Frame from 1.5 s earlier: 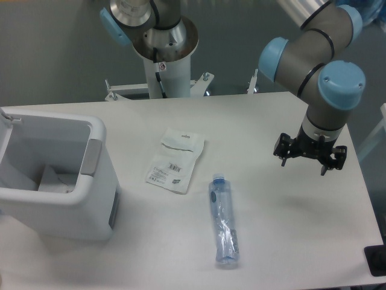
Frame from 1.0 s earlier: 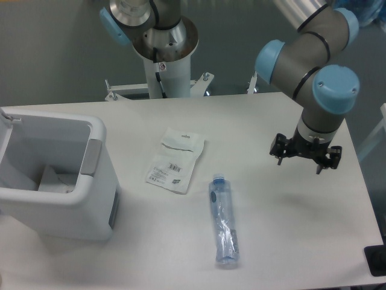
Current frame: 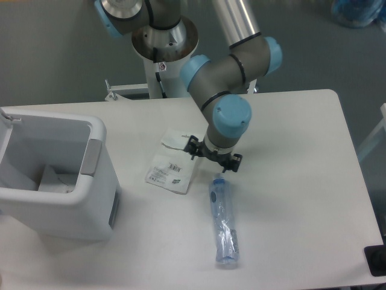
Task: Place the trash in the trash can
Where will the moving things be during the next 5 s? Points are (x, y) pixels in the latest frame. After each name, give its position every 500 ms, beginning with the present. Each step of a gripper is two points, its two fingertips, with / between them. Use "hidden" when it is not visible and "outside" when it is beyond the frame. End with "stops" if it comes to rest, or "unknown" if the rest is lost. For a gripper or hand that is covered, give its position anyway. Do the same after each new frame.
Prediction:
white plastic pouch: (176, 161) (176, 162) (176, 163) (190, 171) (207, 182) (227, 192) (232, 194) (185, 174) (89, 149) (45, 146) (35, 171)
gripper: (220, 169)/(192, 157) (210, 165)/(183, 153) (198, 161)/(191, 158) (198, 160)/(198, 160) (216, 156)/(216, 156) (244, 168)/(244, 168) (255, 174)/(255, 174) (215, 147)/(215, 147) (132, 123)/(132, 123) (64, 134)/(64, 134) (82, 158)/(51, 130)

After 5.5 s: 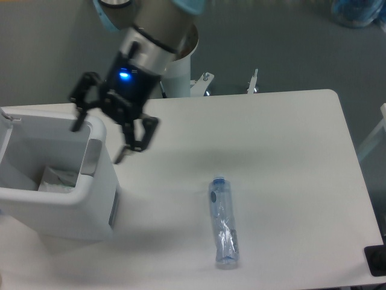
gripper: (106, 159)/(68, 129) (215, 182)/(174, 163) (266, 209)/(228, 199) (282, 206)/(245, 201) (282, 207)/(246, 205) (264, 224)/(229, 226) (254, 237)/(220, 240) (246, 242)/(212, 244) (244, 245)/(212, 247) (234, 245)/(221, 246) (242, 252)/(227, 252)

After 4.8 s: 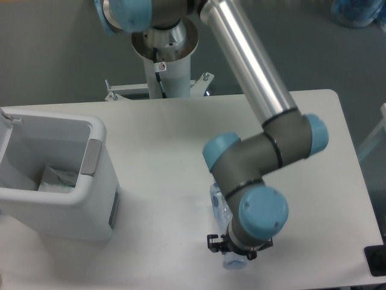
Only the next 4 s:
clear plastic bottle: (227, 225) (222, 225) (161, 204) (101, 182) (43, 164) (25, 159) (57, 166) stops
gripper: (238, 247)/(225, 248) (238, 248)/(221, 247) (207, 228)/(186, 221) (138, 206)/(116, 193) (46, 180)/(25, 164) (34, 173)/(8, 151) (48, 177)/(3, 139) (161, 190)/(113, 161) (302, 199)/(259, 190)

